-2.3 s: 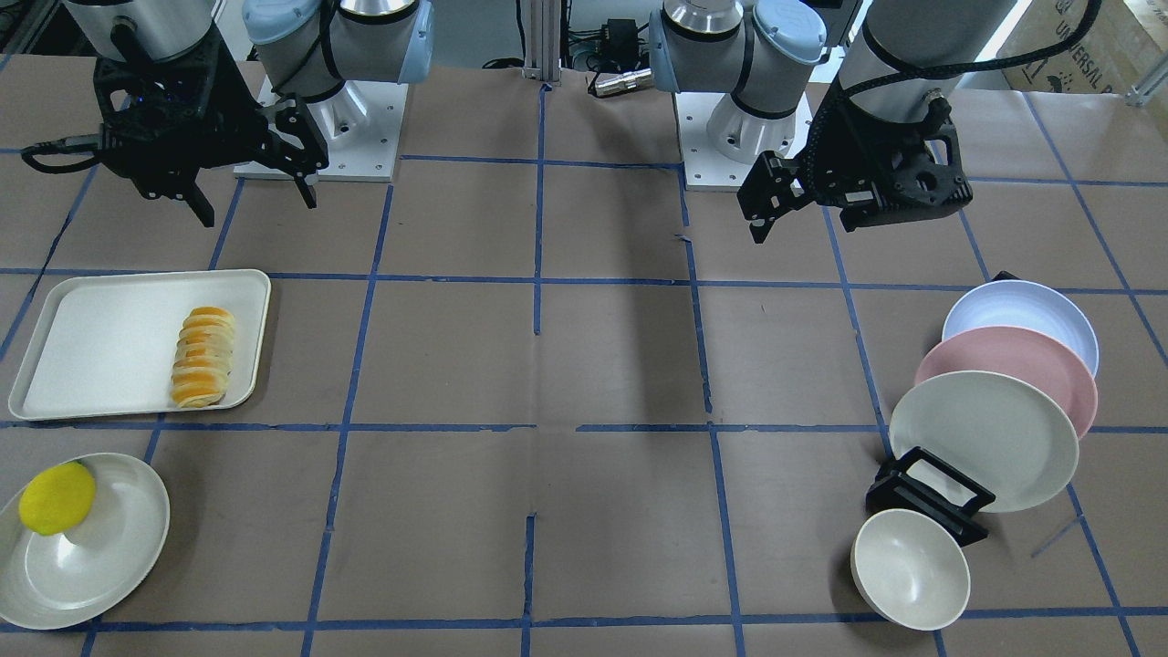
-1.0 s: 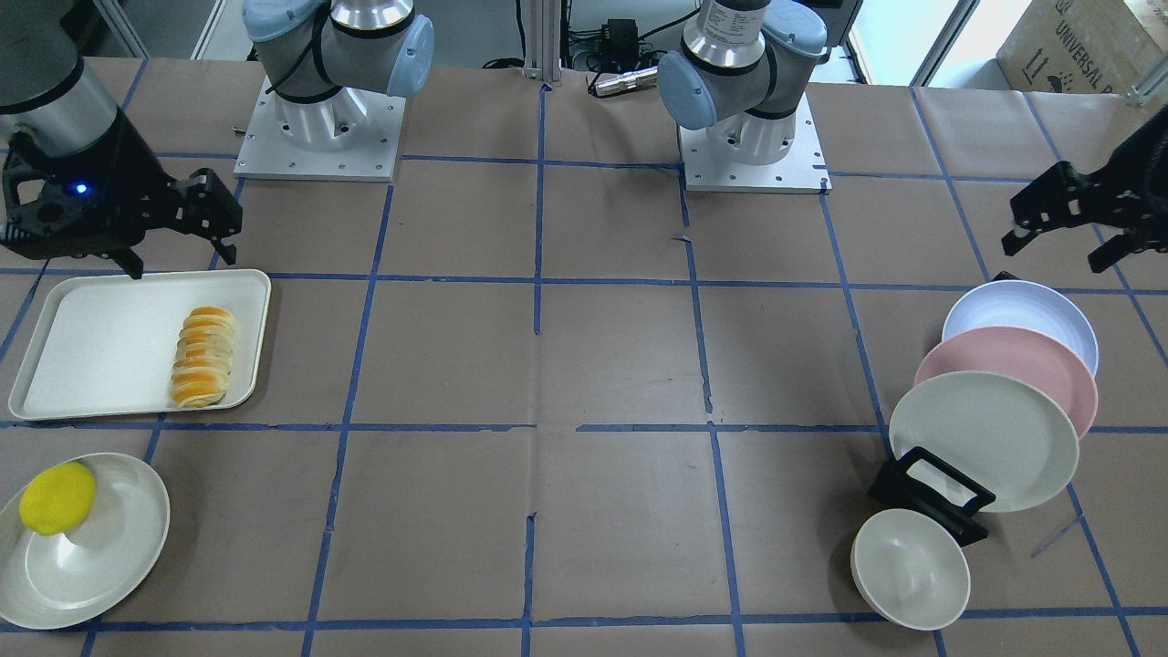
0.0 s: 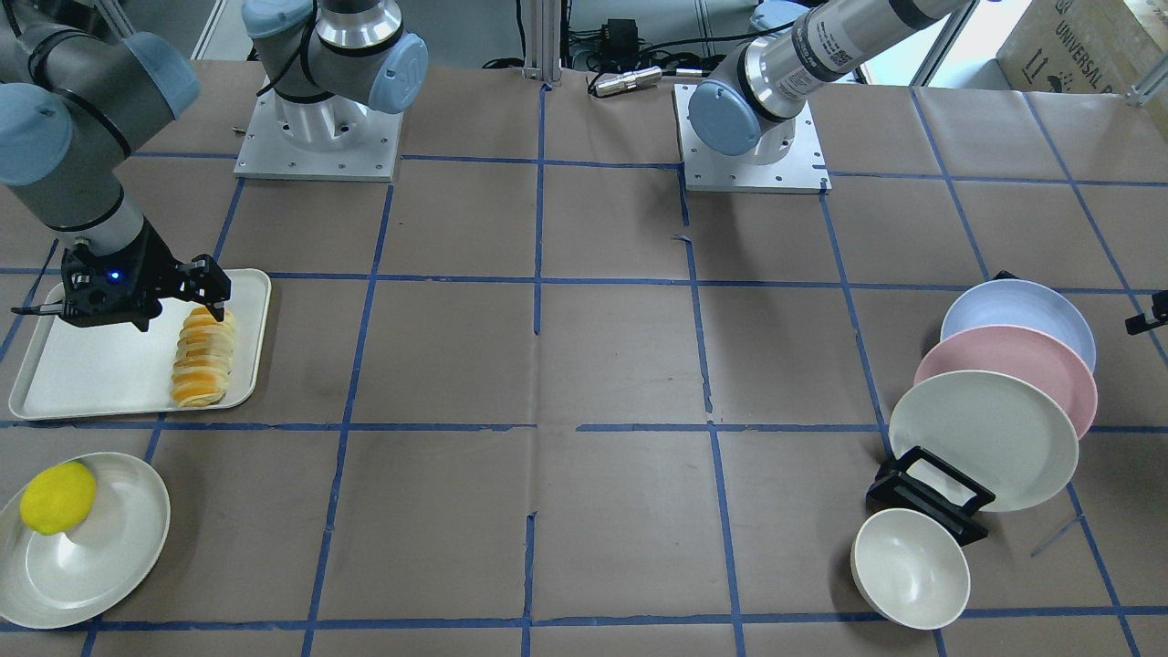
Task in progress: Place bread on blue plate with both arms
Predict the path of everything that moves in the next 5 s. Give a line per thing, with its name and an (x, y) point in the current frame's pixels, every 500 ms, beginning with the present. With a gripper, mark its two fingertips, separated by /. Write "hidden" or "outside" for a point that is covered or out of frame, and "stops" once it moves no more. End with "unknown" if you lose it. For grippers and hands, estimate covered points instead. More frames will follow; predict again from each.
golden striped bread: (203, 356) (203, 356) (203, 356) (203, 356) (203, 356) (203, 356) (200, 357) (193, 362) (182, 365) (171, 364) (230, 359)
light blue plate: (1020, 341) (1020, 341) (1020, 341) (1021, 340) (1026, 334) (1051, 279) (1045, 235) (960, 219) (862, 225) (748, 278) (744, 284)
robot's left gripper: outside/(1130, 328) (1127, 367)/(1088, 345) (1095, 367)/(1060, 347) (1081, 364)/(1063, 354) (1086, 355)/(1083, 354) (1119, 317)/(1116, 316) (1136, 234)/(1133, 232) (1087, 207)/(1082, 205) (949, 240)/(943, 238) (837, 278)/(831, 278) (839, 285)/(833, 285)
robot's right gripper: (217, 317)/(148, 325) (204, 353)/(138, 357) (212, 352)/(148, 354) (210, 346)/(149, 347) (220, 344)/(163, 344) (221, 353)/(167, 352) (227, 359)/(173, 357) (226, 364)/(184, 362) (190, 370)/(176, 370) (174, 363)/(163, 363) (241, 342)/(231, 342)

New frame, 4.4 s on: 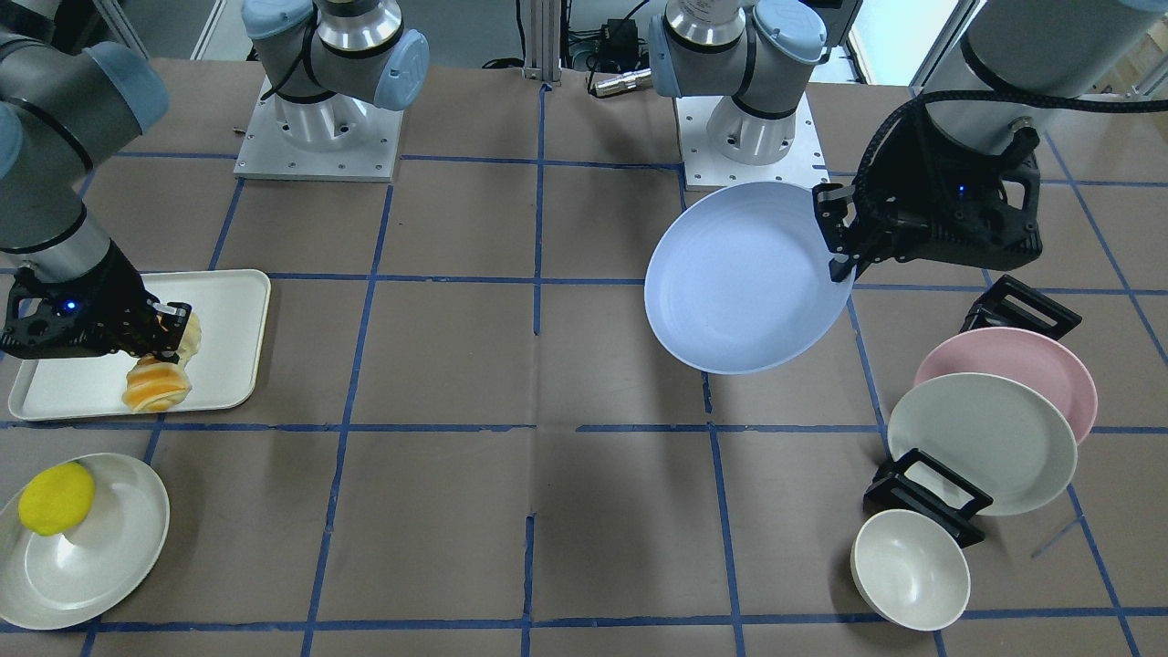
golden striped bread: (162, 365) (222, 360) (281, 355) (332, 351) (332, 355) (332, 359) (334, 358) (352, 355) (469, 352) (476, 368) (483, 383)
light blue plate: (748, 277) (744, 283) (741, 289) (724, 299) (629, 339) (534, 379) (516, 399) (513, 412) stops
robot's left gripper: (845, 275)/(838, 274) (838, 285)/(831, 285) (840, 285)/(834, 285) (820, 285)/(814, 285) (727, 318)/(721, 318) (603, 378)/(597, 378) (591, 376)/(554, 376) (718, 390)/(643, 381) (868, 313)/(779, 302) (881, 276)/(790, 266) (888, 273)/(797, 264)
robot's right gripper: (172, 365)/(162, 366) (224, 344)/(214, 345) (328, 336)/(318, 336) (339, 341)/(329, 341) (338, 344)/(328, 344) (335, 349)/(326, 349) (335, 349)/(326, 350) (350, 344)/(341, 344) (470, 344)/(462, 344) (512, 370)/(504, 371) (527, 368)/(490, 372)

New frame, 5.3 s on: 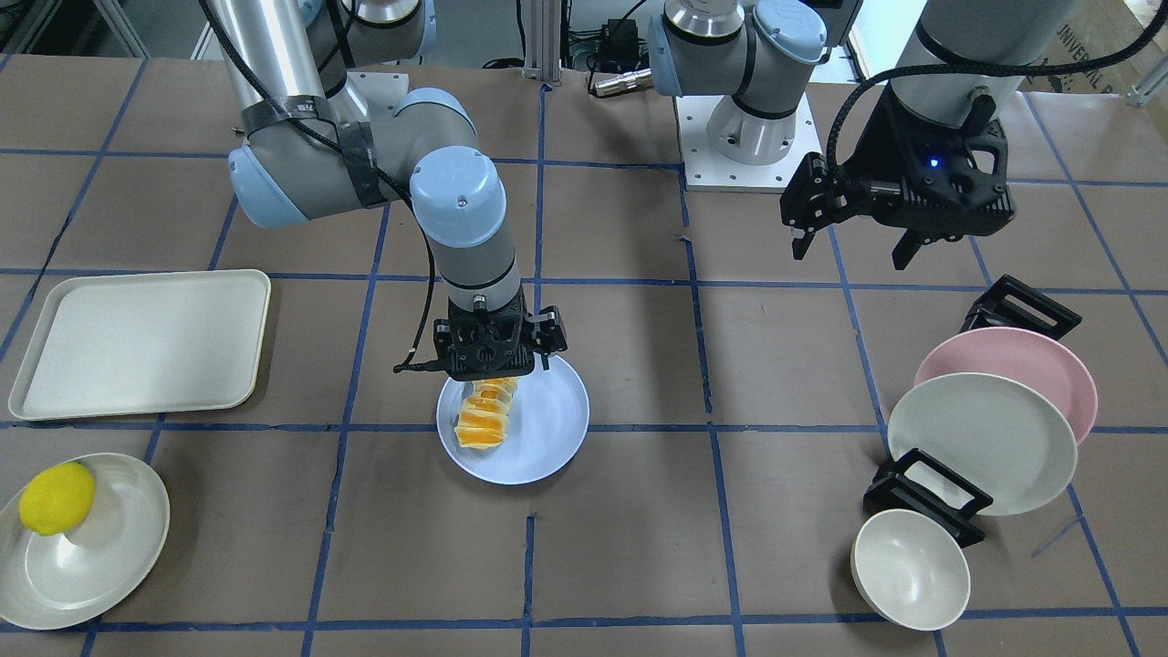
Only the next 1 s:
robot's left gripper: (892, 263)/(801, 254) (936, 257)/(838, 248) (932, 264)/(833, 256)
robot's right gripper: (538, 366)/(475, 372) (491, 385)/(415, 394) (366, 380)/(272, 383)

